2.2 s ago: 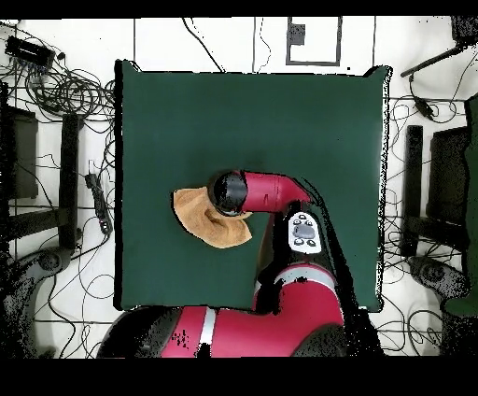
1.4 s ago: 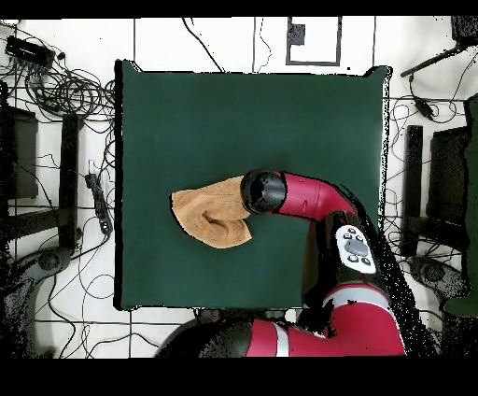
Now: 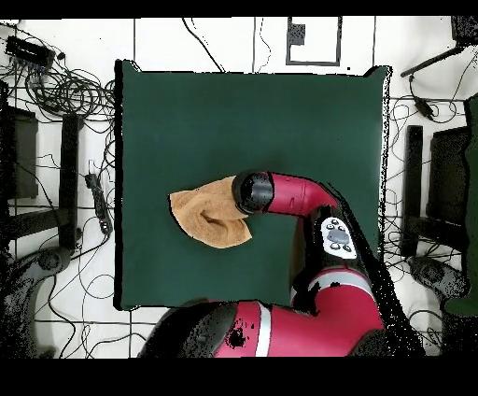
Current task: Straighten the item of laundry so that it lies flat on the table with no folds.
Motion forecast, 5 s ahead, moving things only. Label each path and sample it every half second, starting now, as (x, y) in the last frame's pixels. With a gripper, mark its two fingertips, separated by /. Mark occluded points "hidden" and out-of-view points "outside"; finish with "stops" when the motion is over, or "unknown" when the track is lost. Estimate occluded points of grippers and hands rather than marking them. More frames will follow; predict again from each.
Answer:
tan towel: (216, 210) (216, 210) (216, 210) (216, 210) (216, 210) (213, 206) (212, 202) (211, 199) (210, 194) (202, 185) (192, 184)
gripper: (249, 185)/(262, 189) (249, 184)/(262, 189) (249, 184)/(262, 188) (249, 184)/(263, 188) (249, 184)/(262, 188) (233, 174)/(247, 178) (221, 165)/(234, 168) (221, 163)/(234, 168) (220, 156)/(232, 163) (206, 141)/(216, 151) (182, 141)/(189, 153)

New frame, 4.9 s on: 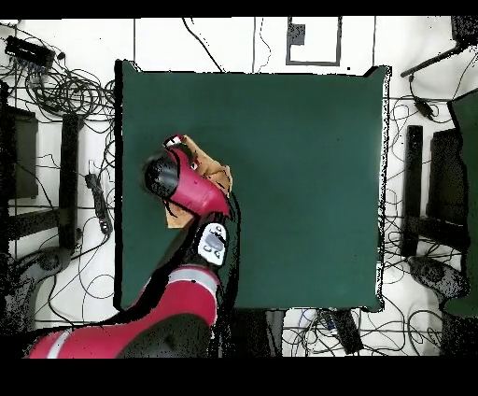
tan towel: (195, 183) (190, 186) (192, 189) (196, 191) (198, 193) (198, 200) (198, 205) stops
gripper: (183, 140)/(190, 153) (169, 144)/(175, 157) (181, 152)/(181, 152) (189, 144)/(196, 155) (200, 144)/(208, 156) (200, 168)/(208, 180) (220, 188)/(228, 201) (258, 202)/(265, 215) (247, 222)/(252, 235) (240, 222)/(247, 235) (253, 216)/(260, 230)

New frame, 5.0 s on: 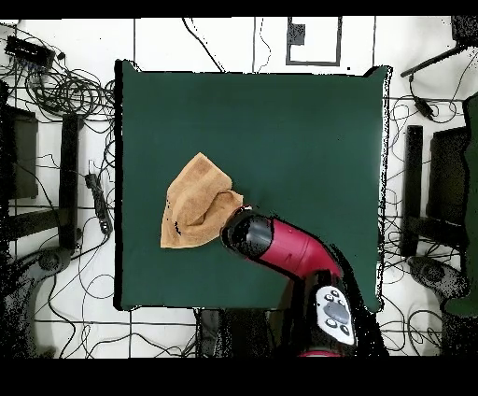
tan towel: (198, 205) (198, 205) (198, 205) (198, 205) (198, 205) (199, 205) (198, 205) (199, 205) (202, 205) (217, 205) (240, 205)
gripper: (251, 218)/(258, 231) (248, 213)/(255, 226) (234, 206)/(243, 217) (231, 195)/(242, 204) (234, 198)/(245, 206) (228, 211)/(240, 218) (225, 210)/(237, 217) (231, 213)/(231, 213) (234, 211)/(234, 211) (248, 209)/(248, 209) (277, 213)/(277, 213)

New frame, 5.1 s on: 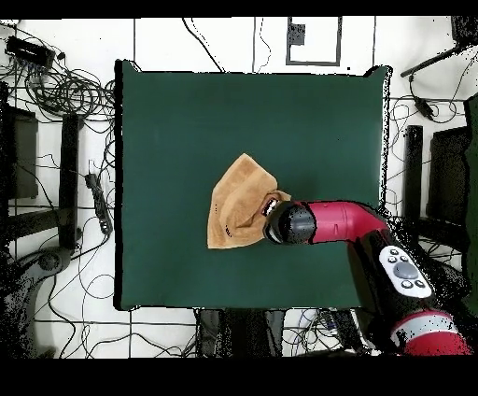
tan towel: (244, 205) (252, 205) (252, 205) (259, 205) (263, 204) (267, 204) (273, 204) (280, 205) (283, 205) stops
gripper: (281, 213)/(281, 213) (288, 214)/(288, 214) (288, 215)/(288, 215) (297, 211)/(297, 211) (301, 213)/(301, 213) (304, 212)/(304, 212) (307, 217)/(307, 217) (310, 219)/(310, 219) (311, 219)/(311, 219) (308, 219)/(308, 219) (313, 223)/(313, 223)

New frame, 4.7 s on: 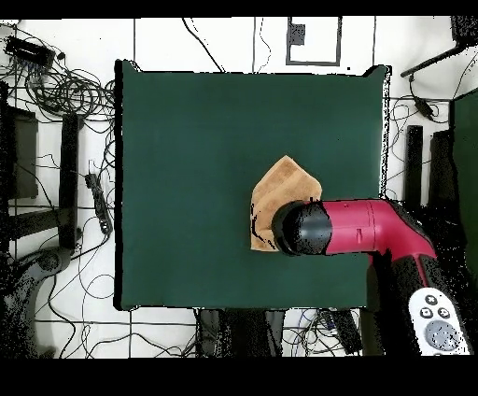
tan towel: (285, 206) (287, 206) (285, 208) (280, 212) (280, 216) (281, 219) (282, 226) (283, 238) (282, 242) stops
gripper: (309, 221)/(309, 221) (314, 224)/(314, 224) (305, 218)/(305, 218) (282, 224)/(282, 224) (274, 237)/(274, 237) (278, 246)/(278, 246) (295, 275)/(295, 275) (303, 306)/(303, 306) (290, 305)/(290, 305) stops

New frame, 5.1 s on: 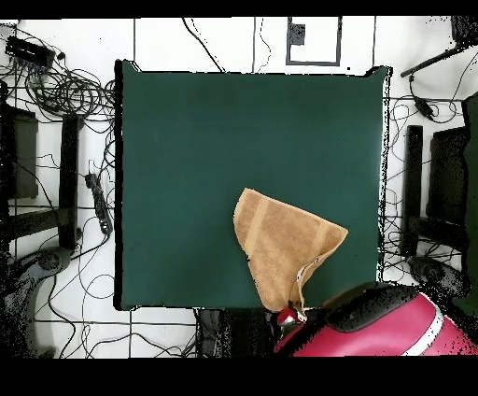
tan towel: (282, 243) (282, 245) (286, 264) (286, 267) (286, 266) (285, 264) (286, 261) (289, 255) (296, 245) (302, 239) (305, 237)
gripper: (290, 305)/(290, 305) (291, 307)/(291, 307) (308, 321)/(308, 321) (317, 309)/(317, 309) (318, 307)/(318, 307) (317, 298)/(326, 308) (321, 291)/(330, 302) (335, 273)/(345, 283) (351, 243)/(362, 252) (353, 244)/(363, 253) (340, 280)/(351, 289)

